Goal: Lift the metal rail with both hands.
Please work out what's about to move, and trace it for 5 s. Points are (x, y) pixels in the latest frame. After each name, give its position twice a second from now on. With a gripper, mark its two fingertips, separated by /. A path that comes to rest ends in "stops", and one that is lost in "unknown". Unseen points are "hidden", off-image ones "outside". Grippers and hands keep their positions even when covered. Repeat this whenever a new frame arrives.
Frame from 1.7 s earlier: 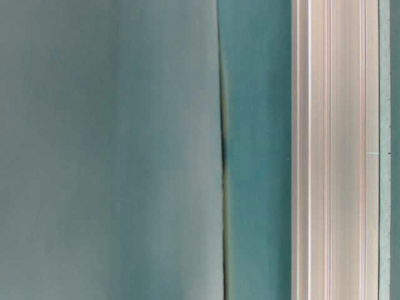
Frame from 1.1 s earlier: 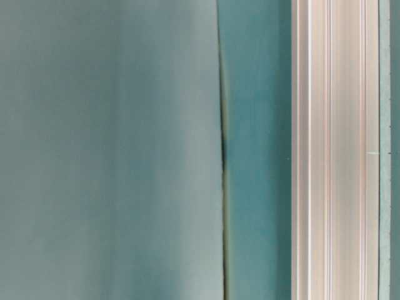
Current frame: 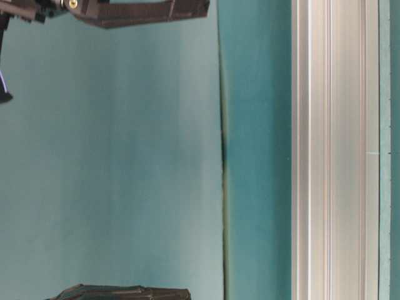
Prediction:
silver metal rail: (336, 152) (336, 152) (336, 152) (336, 152) (336, 152) (336, 152) (336, 152) (336, 152) (336, 152) (332, 154) (296, 158)
left gripper: (189, 295)/(194, 299) (219, 295)/(222, 299) (248, 296)/(249, 299) (277, 295)/(284, 299) (307, 291)/(329, 299) (323, 289)/(351, 299) (327, 292)/(355, 299) (328, 295)/(356, 299) (332, 297)/(355, 299) (323, 299)/(339, 299) (276, 299)/(290, 299)
right gripper: (206, 9)/(209, 0) (223, 10)/(228, 2) (240, 11)/(248, 5) (266, 12)/(278, 5) (304, 13)/(325, 1) (325, 12)/(350, 0) (329, 12)/(355, 0) (330, 10)/(356, 0) (335, 8)/(357, 0) (342, 6)/(359, 0) (309, 7)/(328, 0)

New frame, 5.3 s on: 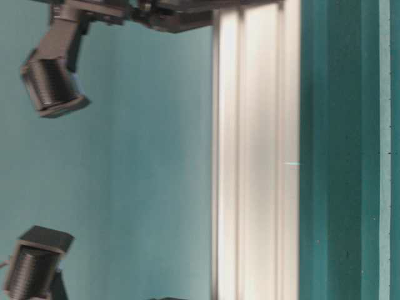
silver metal rail: (256, 159) (206, 154) (155, 151) (99, 147) (49, 146) (11, 148) (3, 150) hidden hidden (118, 152) (221, 157)
left gripper: (238, 299)/(250, 299) (209, 299)/(218, 299) (164, 299)/(173, 299) (109, 299)/(119, 299) (78, 299)/(88, 299) outside outside outside outside (128, 297)/(139, 299) (217, 299)/(229, 299)
right gripper: (266, 7)/(283, 0) (218, 2)/(231, 0) (167, 0)/(179, 0) (107, 0)/(117, 0) (72, 0)/(81, 0) outside outside outside outside (138, 0)/(149, 0) (241, 10)/(255, 0)

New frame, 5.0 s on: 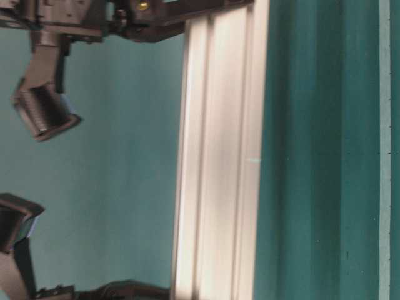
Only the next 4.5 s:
silver metal rail: (220, 157) (271, 152) (312, 154) (327, 153) (334, 152) stops
left gripper: (216, 299)/(228, 299) (276, 294)/(288, 299) (313, 298)/(327, 299) (331, 298)/(346, 299) (338, 296)/(352, 299) (338, 296)/(352, 299) (338, 297)/(352, 299) (335, 296)/(354, 299) (317, 292)/(342, 299) (274, 298)/(288, 299)
right gripper: (241, 10)/(254, 0) (282, 8)/(296, 0) (322, 11)/(338, 0) (338, 11)/(354, 0) (344, 9)/(361, 0) (345, 10)/(362, 0) (346, 10)/(363, 0) (342, 12)/(363, 0) (314, 18)/(341, 2) (255, 31)/(284, 9)

